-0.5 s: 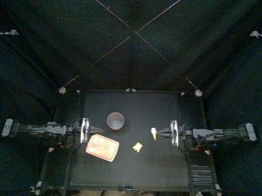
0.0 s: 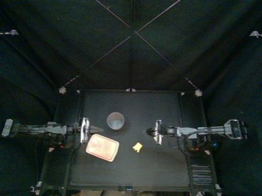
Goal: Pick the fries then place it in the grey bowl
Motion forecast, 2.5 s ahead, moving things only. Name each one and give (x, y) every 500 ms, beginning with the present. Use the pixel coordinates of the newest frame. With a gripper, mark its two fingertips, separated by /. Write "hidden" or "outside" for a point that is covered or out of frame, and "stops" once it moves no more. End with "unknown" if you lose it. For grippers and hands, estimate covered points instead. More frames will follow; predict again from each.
left gripper: (103, 129)/(103, 131) (104, 128)/(104, 129) (104, 126)/(104, 127) (103, 125)/(103, 126) (103, 124)/(103, 125) (103, 123)/(103, 124)
right gripper: (143, 131)/(143, 133) (139, 126)/(137, 137) (136, 130)/(135, 141) (133, 136)/(134, 146) (130, 142)/(133, 152) (127, 148)/(132, 157)

